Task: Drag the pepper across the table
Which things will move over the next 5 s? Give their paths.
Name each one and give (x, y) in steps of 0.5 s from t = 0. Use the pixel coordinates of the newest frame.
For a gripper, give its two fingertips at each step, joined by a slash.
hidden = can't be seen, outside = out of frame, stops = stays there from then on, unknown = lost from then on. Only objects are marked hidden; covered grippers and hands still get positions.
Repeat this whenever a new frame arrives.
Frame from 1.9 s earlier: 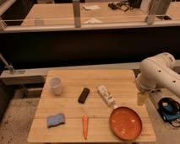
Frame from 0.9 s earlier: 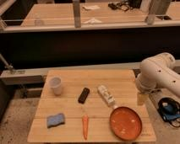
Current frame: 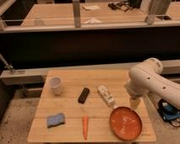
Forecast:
robot's right gripper: (132, 109)/(123, 89) (128, 112)/(118, 91) (123, 114)/(112, 94) (118, 116)/(105, 97) (114, 118)/(100, 100) (111, 119)/(95, 103) (107, 120)/(91, 105) (104, 121)/(85, 110) (102, 123)/(83, 114) (101, 126)/(81, 119) (99, 127)/(79, 122)

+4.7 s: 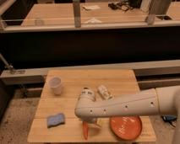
orange pepper: (85, 126) (85, 126) (85, 126) (86, 126) (87, 125) (87, 123) (87, 123) (88, 122) (88, 121) (89, 118) (89, 116)
robot's right gripper: (100, 126)/(80, 120) (98, 127)/(78, 123) (95, 128)/(77, 125) (93, 126)/(78, 124) (88, 122)/(83, 121) (87, 119)/(84, 119) (87, 119)/(84, 119) (88, 118)/(85, 118) (88, 118)/(86, 117) (89, 115)/(86, 115) (88, 113)/(86, 112)

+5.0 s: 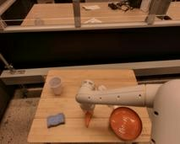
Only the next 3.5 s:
orange pepper: (89, 116) (87, 113) (86, 110) (86, 108) stops
robot's right gripper: (88, 113)/(86, 112) (87, 110)/(84, 110) (86, 108)/(84, 107) (86, 105)/(84, 105) stops

